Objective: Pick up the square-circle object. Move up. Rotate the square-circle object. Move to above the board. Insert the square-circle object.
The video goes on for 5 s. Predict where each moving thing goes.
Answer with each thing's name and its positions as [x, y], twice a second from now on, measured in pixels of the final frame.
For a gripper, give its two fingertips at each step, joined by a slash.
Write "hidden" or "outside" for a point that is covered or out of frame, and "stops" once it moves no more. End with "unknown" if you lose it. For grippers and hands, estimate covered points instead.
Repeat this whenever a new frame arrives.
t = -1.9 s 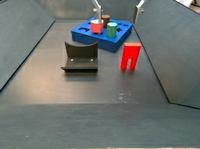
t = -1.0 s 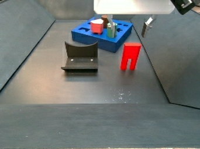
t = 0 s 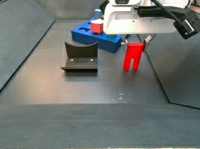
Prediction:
red two-legged square-circle piece: [133, 56] [132, 54] [133, 52] [134, 49] [132, 35] [131, 20] [130, 9] [130, 9] [130, 10] stops
gripper: [127, 52]/[142, 51] [128, 50]/[139, 49] [128, 48]/[139, 48] [130, 46]/[140, 45] [130, 33]/[142, 32] [125, 11]/[137, 10] outside outside/[138, 1] outside/[137, 2] outside/[135, 2] outside/[133, 2]

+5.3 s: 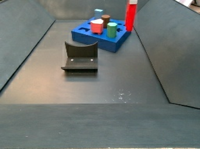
red two-legged square-circle piece: [131, 12] [131, 11] [131, 10] [131, 10] [131, 10] [129, 21] [127, 35] [125, 46] [124, 50] stops
gripper: outside/[132, 2] outside/[129, 2] outside/[127, 1] outside/[125, 1] [137, 0]/[125, 0] [136, 11]/[124, 11] [132, 29]/[121, 29] [130, 43]/[119, 43] [129, 45]/[119, 45] [135, 41]/[112, 41] [139, 29]/[114, 30]

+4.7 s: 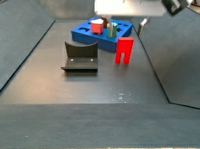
gripper: [137, 35]/[113, 35] [138, 29]/[115, 31] [136, 27]/[117, 32] [132, 26]/[120, 34] [129, 25]/[125, 35] [124, 25]/[129, 35] [121, 25]/[134, 35] [117, 26]/[137, 34] [115, 27]/[139, 32] [114, 29]/[139, 31] [115, 32]/[139, 32]

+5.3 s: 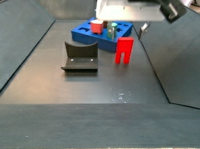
red two-legged square-circle piece: [124, 50] [126, 49] [132, 40] [142, 22] hidden hidden hidden hidden hidden hidden hidden
gripper: [114, 40]/[137, 40] [118, 50]/[131, 50] [126, 41]/[137, 41] [135, 23]/[146, 23] [144, 2]/[156, 2] outside outside outside outside outside outside

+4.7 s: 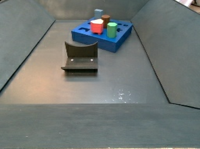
red two-legged square-circle piece: hidden hidden [116, 2] [120, 8] [123, 12] [123, 13] [123, 13] [123, 13] [125, 17] [125, 19] [125, 20]
gripper: outside outside outside [116, 6]/[124, 7] [119, 12]/[127, 12] [119, 12]/[126, 13] [119, 12]/[126, 13] [119, 12]/[126, 13] [122, 16]/[129, 17] [122, 18]/[129, 20] [124, 20]/[131, 22]

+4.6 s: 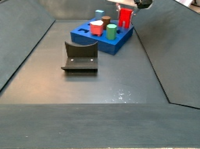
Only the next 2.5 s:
red two-legged square-circle piece: [125, 19] [125, 20] [125, 21] [126, 22] [129, 23] [130, 22]
blue board with pegs: [102, 35] [103, 36] [104, 37] [104, 37] [107, 36] [109, 35]
gripper: [121, 18]/[128, 20] [125, 21]/[132, 23] [124, 24]/[131, 26] [122, 22]/[129, 23] [125, 22]/[132, 23] [126, 22]/[133, 23]

